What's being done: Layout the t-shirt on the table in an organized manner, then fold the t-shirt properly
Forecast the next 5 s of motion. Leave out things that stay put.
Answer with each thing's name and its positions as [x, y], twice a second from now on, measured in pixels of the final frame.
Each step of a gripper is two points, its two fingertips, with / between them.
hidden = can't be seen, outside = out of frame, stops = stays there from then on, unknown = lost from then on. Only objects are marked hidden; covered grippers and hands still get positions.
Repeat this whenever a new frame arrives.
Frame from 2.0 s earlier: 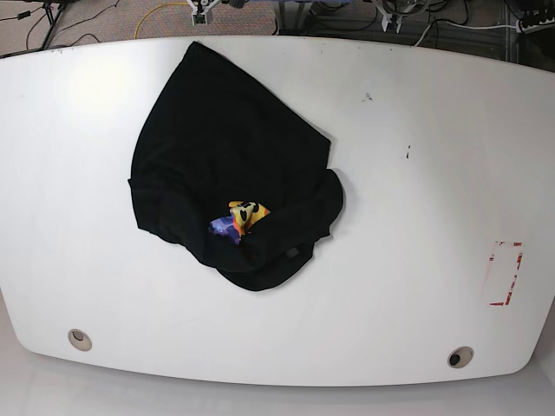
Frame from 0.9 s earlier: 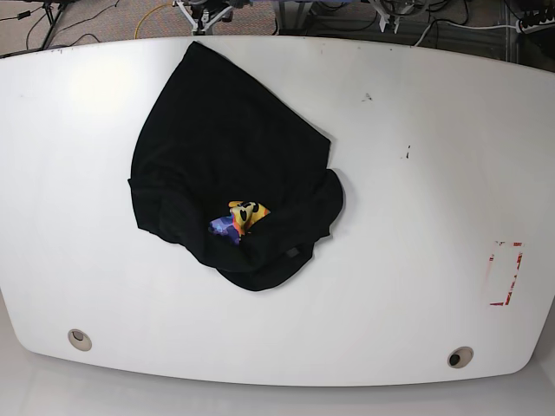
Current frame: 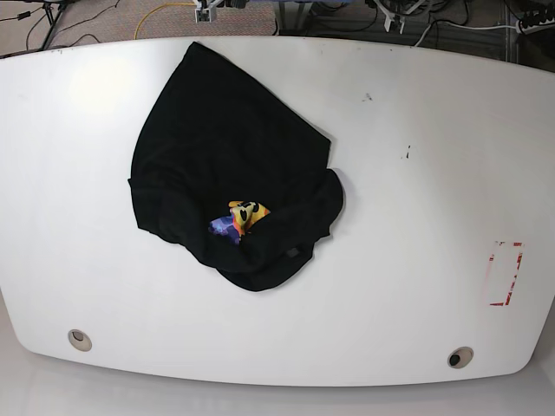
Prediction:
robot's left gripper: [391, 7]/[374, 4] outside [428, 2]/outside [447, 16]/[424, 11] [460, 60]/[437, 55] [463, 108]/[439, 104] [437, 134]/[404, 128] [403, 141]/[366, 131] [385, 137]/[348, 125] stops
robot's right gripper: [229, 6]/[221, 5] outside outside outside/[185, 0] [188, 35]/[177, 35] [178, 84]/[167, 84] [183, 146]/[161, 148] [221, 212]/[192, 220] [240, 253]/[213, 263] [257, 280]/[232, 289] [265, 259]/[242, 269]

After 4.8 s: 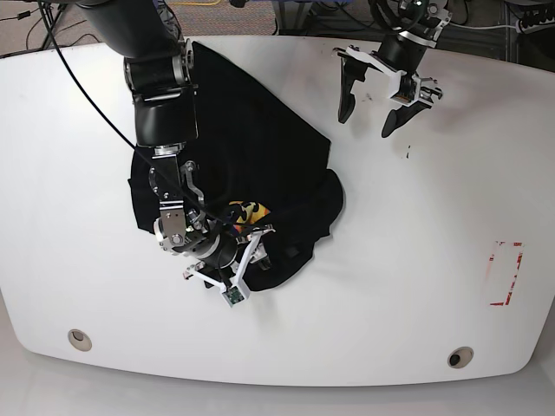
black printed t-shirt: [232, 173] [232, 173] [229, 172] [225, 172] [227, 173] [235, 194] [240, 205] [245, 211] [247, 218] [252, 217] [276, 225]
robot's left gripper: [383, 134]/[347, 122] [383, 134]/[346, 121] [383, 134]/[347, 122] [382, 133]/[345, 120] [337, 130]/[304, 111] [322, 136]/[288, 117] [322, 149]/[290, 135] [331, 175]/[300, 164] [324, 185]/[296, 175] [308, 178]/[306, 178] [376, 207]/[374, 207]
robot's right gripper: [266, 267]/[243, 278] [261, 254]/[238, 264] [249, 248]/[226, 258] [239, 254]/[237, 255] [242, 281]/[240, 282] [240, 336]/[237, 337] [253, 363]/[250, 365] [253, 359]/[251, 361] [251, 360]/[248, 361] [251, 361]/[248, 362] [212, 366]/[209, 367]

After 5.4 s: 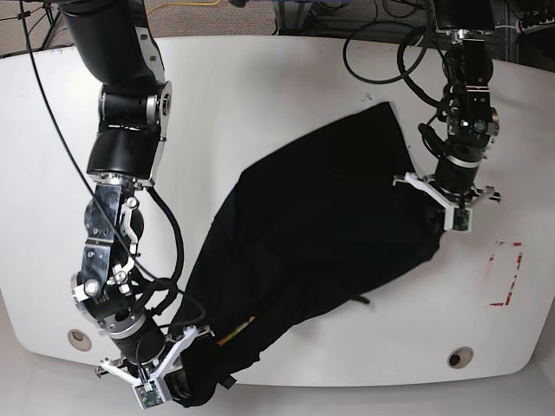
black printed t-shirt: [310, 238] [354, 315] [343, 331] [290, 263] [279, 223] [280, 196] [283, 182] [284, 177] stops
robot's left gripper: [434, 238]/[432, 238] [498, 319]/[495, 319] [527, 329]/[525, 329] [491, 240]/[489, 240] [484, 195]/[481, 194] [486, 155]/[484, 154] [490, 132]/[488, 131] [488, 115]/[481, 112] [501, 115]/[466, 98] [519, 132]/[479, 119] [549, 166]/[511, 164]
robot's right gripper: [183, 394]/[180, 395] outside outside [115, 285]/[113, 285] [128, 211]/[126, 212] [144, 179]/[141, 179] [149, 154]/[147, 155] [152, 153]/[150, 153] [152, 153]/[150, 153] [152, 154]/[150, 154] [159, 154]/[157, 154]

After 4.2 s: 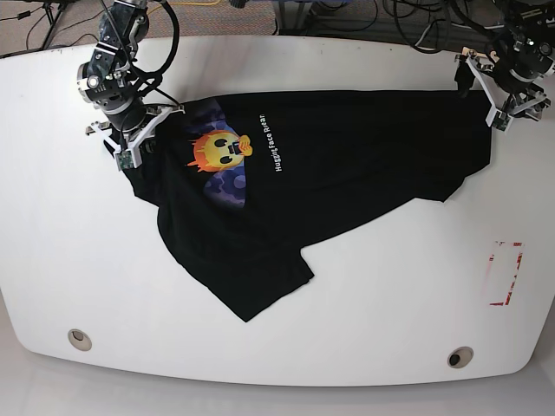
black printed t-shirt: [284, 176] [285, 176] [286, 176] [287, 176] [290, 178] [290, 179] [290, 179] [290, 179] [290, 179] [293, 177] [296, 175]
robot's left gripper: [502, 119]/[462, 100] [541, 148]/[501, 141] [539, 163]/[502, 162] [506, 169]/[471, 165] [484, 165]/[474, 164] [476, 165]/[475, 165] [477, 165]/[475, 165] [477, 165]/[475, 165] [477, 165]/[475, 165] [477, 166]/[475, 166] [482, 166]/[480, 166]
robot's right gripper: [152, 153]/[150, 153] [152, 154]/[150, 155] [158, 155]/[156, 155] [158, 154]/[156, 155] [158, 155]/[156, 155] [177, 159]/[131, 165] [174, 209]/[127, 213] [170, 248]/[132, 246] [179, 245]/[145, 240] [202, 246]/[173, 242] [186, 240]/[184, 240]

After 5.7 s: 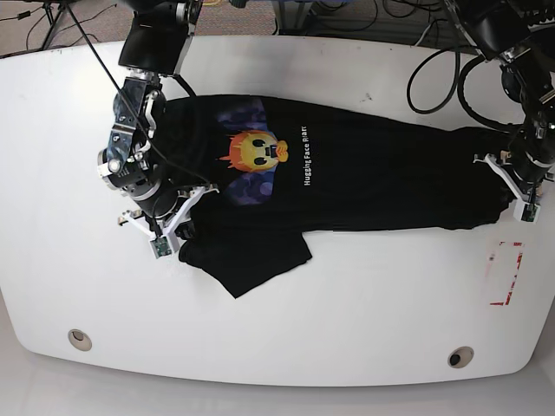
black printed t-shirt: [305, 178] [308, 176] [313, 180] [314, 200] [313, 201] [314, 198] [318, 204] [318, 198] [317, 197] [317, 196] [316, 192]
robot's left gripper: [503, 201]/[501, 201] [502, 198]/[499, 197] [517, 213]/[515, 213] [529, 245]/[527, 244] [520, 217]/[517, 216] [533, 206]/[531, 205] [535, 218]/[533, 217] [543, 217]/[527, 213] [552, 220]/[518, 213] [535, 229]/[521, 225] [526, 219]/[525, 219]
robot's right gripper: [193, 238]/[191, 238] [198, 231]/[196, 232] [192, 249]/[190, 250] [174, 280]/[172, 281] [177, 262]/[175, 262] [178, 257]/[176, 257] [175, 267]/[172, 267] [174, 261]/[172, 262] stops

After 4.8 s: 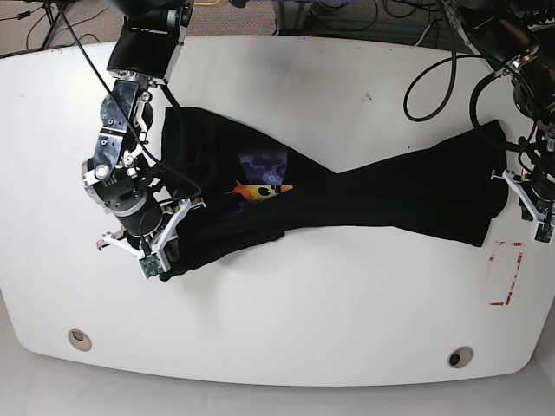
black printed t-shirt: [316, 192] [316, 192] [316, 192] [316, 192] [316, 192] [316, 192] [316, 192] [316, 192] [317, 194] [321, 218] [312, 318]
robot's left gripper: [527, 220]/[526, 220] [525, 216]/[517, 214] [519, 235]/[494, 232] [505, 244]/[482, 242] [507, 248]/[486, 250] [489, 243]/[469, 244] [484, 240]/[463, 242] [468, 241]/[467, 241] [475, 249]/[474, 249] [498, 283]/[497, 283] outside
robot's right gripper: [173, 260]/[171, 261] [174, 260]/[171, 261] [174, 260]/[172, 261] [174, 261]/[172, 261] [175, 257]/[173, 257] [175, 257]/[172, 257] [174, 257]/[172, 257] [174, 257]/[172, 257] [173, 261]/[170, 262] [160, 285]/[158, 286] [115, 367]/[113, 367]

